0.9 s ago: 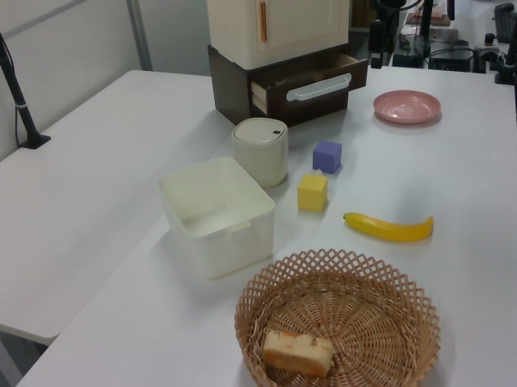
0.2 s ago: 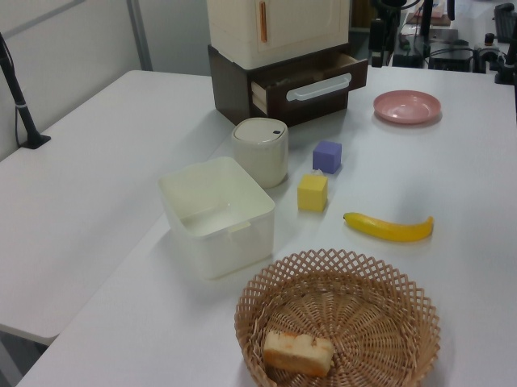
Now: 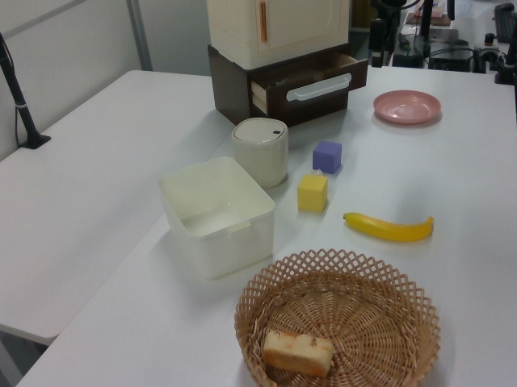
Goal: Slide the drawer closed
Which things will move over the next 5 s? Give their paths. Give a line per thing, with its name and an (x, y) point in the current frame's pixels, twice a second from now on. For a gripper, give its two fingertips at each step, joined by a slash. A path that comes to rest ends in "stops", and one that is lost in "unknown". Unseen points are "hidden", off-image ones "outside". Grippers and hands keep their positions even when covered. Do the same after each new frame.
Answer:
dark brown drawer with white handle: (299, 78) (299, 78) (299, 78) (299, 78) (299, 78) (299, 78) (299, 78) (299, 78) (298, 78) (296, 76) (290, 71)
gripper: (388, 51)/(377, 66) (388, 52)/(377, 67) (383, 63)/(381, 66) (381, 68)/(381, 68) (377, 77)/(377, 77) (356, 91)/(356, 91) (338, 104)/(338, 104) (330, 107)/(330, 107) (327, 104)/(327, 104) (324, 102)/(323, 102) (316, 98)/(316, 98)

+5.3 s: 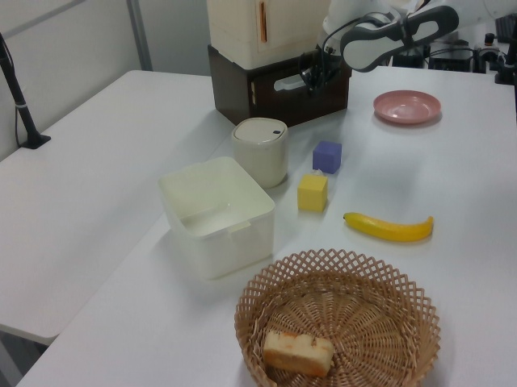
gripper: (311, 94)/(311, 94) (304, 91)/(303, 91) (302, 91)/(302, 91) (298, 91)/(298, 91) (303, 88)/(303, 88) (326, 86)/(326, 86) (355, 76)/(354, 77) (372, 68)/(370, 71) (378, 61)/(369, 72) (387, 52)/(374, 67) (388, 48)/(377, 63)

